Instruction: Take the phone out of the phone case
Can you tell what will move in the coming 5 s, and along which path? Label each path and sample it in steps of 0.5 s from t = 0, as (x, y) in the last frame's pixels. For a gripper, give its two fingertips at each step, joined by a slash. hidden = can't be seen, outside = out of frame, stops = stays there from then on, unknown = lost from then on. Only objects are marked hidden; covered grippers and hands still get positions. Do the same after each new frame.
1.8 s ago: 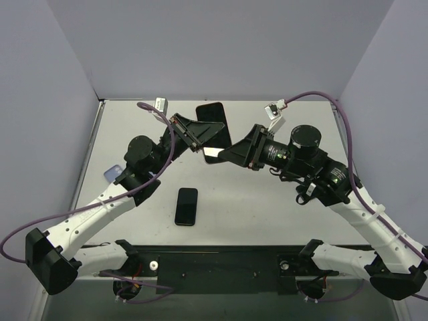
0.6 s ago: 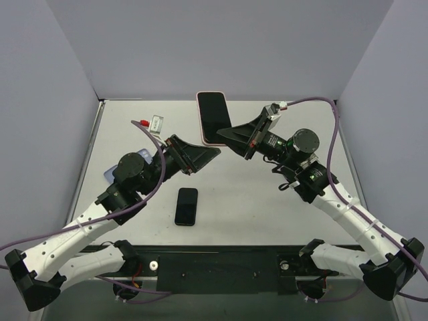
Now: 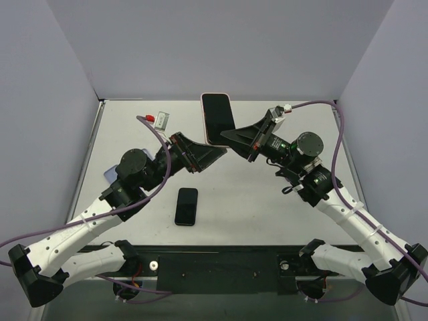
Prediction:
black phone: (219, 120) (221, 120) (222, 117) (223, 126) (238, 137) (274, 148) (281, 150) stops
pink phone case: (219, 120) (221, 120) (222, 117) (210, 118) (192, 128) (173, 148) stops
robot's left gripper: (219, 147)/(225, 148) (219, 142)/(223, 143) (217, 142)/(224, 144) (216, 136)/(219, 136) (185, 135)/(185, 134) (171, 157)/(172, 156) (168, 165)/(177, 151) (174, 183)/(192, 177) (176, 206)/(196, 207) (176, 202)/(196, 205) (177, 200)/(196, 207)
robot's right gripper: (221, 133)/(221, 135) (223, 134)/(222, 136) (224, 130)/(223, 133) (224, 134)/(223, 136) (227, 155)/(227, 157) (273, 156)/(274, 159) (273, 153)/(277, 161) (258, 161)/(276, 171) (253, 185)/(272, 191) (253, 191)/(272, 196) (253, 191)/(271, 196)

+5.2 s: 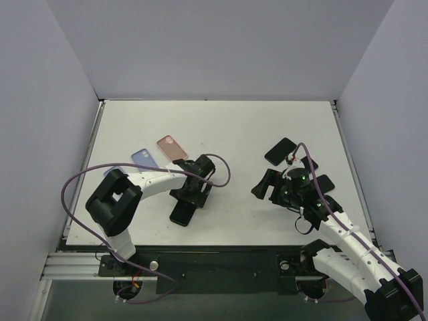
dark phone with blue edges: (187, 207) (187, 207) (203, 187) (207, 186) (219, 178) (216, 176) (210, 171) (208, 171) (207, 171) (218, 175) (210, 166)
black phone case: (187, 207) (187, 207) (203, 187) (207, 186) (219, 178) (216, 176) (210, 171) (208, 171) (207, 171) (218, 175) (210, 166)
robot's left gripper: (178, 199)/(196, 207) (180, 202)/(196, 206) (193, 188)/(209, 178) (200, 188)/(214, 177) (187, 176)/(195, 166) (214, 168)/(217, 164) (211, 157)/(211, 156) (212, 161)/(212, 160) (212, 160)/(212, 160) (227, 166)/(227, 166) (215, 151)/(214, 151)
robot's right gripper: (253, 191)/(271, 196) (248, 195)/(267, 199) (218, 207)/(233, 203) (212, 199)/(214, 198) (220, 192)/(222, 192) (218, 191)/(219, 191) (223, 193)/(227, 189) (221, 200)/(223, 195) (213, 204)/(213, 203) (224, 209)/(225, 204) (228, 188)/(237, 181)

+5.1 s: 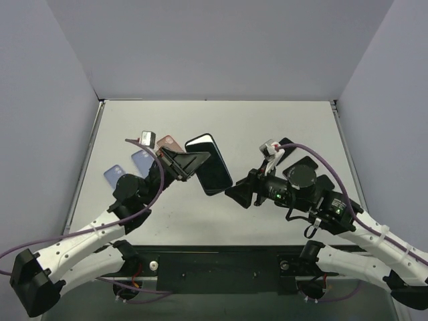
dark phone with blue edges: (209, 165) (203, 161) (200, 156) (204, 157) (204, 157) (206, 154) (213, 148) (221, 147) (224, 150) (224, 149) (226, 140)
black phone case: (209, 165) (203, 161) (200, 156) (204, 157) (204, 157) (206, 154) (213, 148) (221, 147) (224, 150) (224, 149) (226, 140)
robot's left gripper: (210, 153)/(210, 152) (200, 143)/(199, 143) (197, 143)/(196, 143) (203, 145)/(202, 145) (203, 145)/(202, 145) (203, 143)/(202, 143) (215, 136)/(215, 136) (226, 136)/(225, 135) (227, 145)/(227, 145) (227, 146)/(227, 145) (216, 163)/(219, 163)
robot's right gripper: (226, 190)/(236, 182) (217, 181)/(222, 177) (235, 179)/(237, 177) (227, 170)/(229, 169) (233, 173)/(236, 171) (228, 171)/(231, 170) (225, 175)/(228, 173) (234, 172)/(236, 171) (238, 167)/(240, 167) (227, 165)/(228, 165) (227, 146)/(227, 148)

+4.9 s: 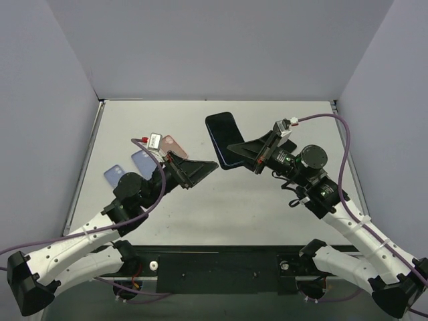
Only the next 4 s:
dark phone with blue edges: (226, 140) (228, 136) (228, 138) (243, 141) (264, 138) (261, 140) stops
black phone case: (226, 141) (228, 136) (227, 139) (200, 121) (193, 136) stops
robot's left gripper: (215, 163)/(217, 163) (221, 160)/(224, 160) (224, 159)/(228, 158) (209, 128)/(209, 128) (195, 143)/(195, 142) (194, 146)/(196, 142) (186, 149)/(196, 136) (183, 140)/(199, 130) (164, 151)/(180, 145)
robot's right gripper: (228, 147)/(227, 149) (229, 143)/(228, 145) (229, 146)/(229, 148) (234, 150)/(235, 152) (261, 143)/(262, 145) (259, 142)/(261, 145) (257, 143)/(262, 151) (277, 154)/(297, 165) (298, 180)/(321, 187)

